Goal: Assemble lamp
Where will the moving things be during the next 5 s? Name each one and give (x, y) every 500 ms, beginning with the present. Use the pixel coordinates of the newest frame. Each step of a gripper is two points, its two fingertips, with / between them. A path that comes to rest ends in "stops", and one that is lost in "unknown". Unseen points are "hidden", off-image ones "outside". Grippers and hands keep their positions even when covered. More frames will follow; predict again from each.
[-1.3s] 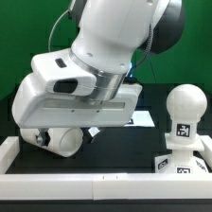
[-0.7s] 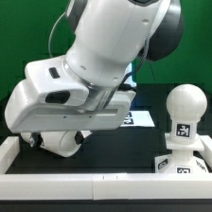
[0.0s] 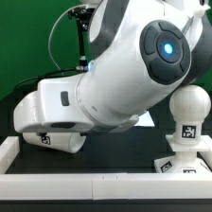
white lamp shade: (53, 132) (56, 131) (61, 128) (65, 124) (70, 123) (70, 121) (69, 119) (72, 118) (79, 116) (82, 90) (88, 84)
gripper: (43, 135)/(79, 135) (43, 135)/(79, 135) (43, 134)/(79, 133) (37, 130)/(72, 130) (37, 125)/(71, 128) (48, 126)/(60, 127) (53, 126)/(55, 126) (67, 114)/(69, 115) (72, 121)/(74, 121) (73, 68)/(76, 68) (77, 58)/(80, 58)

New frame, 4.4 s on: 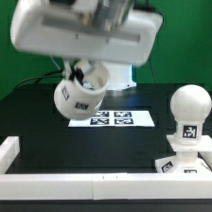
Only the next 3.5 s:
white lamp shade: (81, 91) (87, 86) (130, 65) (156, 49) (182, 34) (210, 54) (189, 71) (180, 103)
white lamp base with bulb: (188, 134) (188, 134) (188, 134) (188, 134) (188, 134) (188, 134) (191, 134) (180, 134)
gripper: (72, 81)/(74, 81) (76, 60)/(79, 60) (110, 30)/(113, 30) (119, 28)/(122, 29) outside/(160, 0) (198, 18)/(201, 18) (173, 37)/(176, 37) (165, 72)/(167, 72)

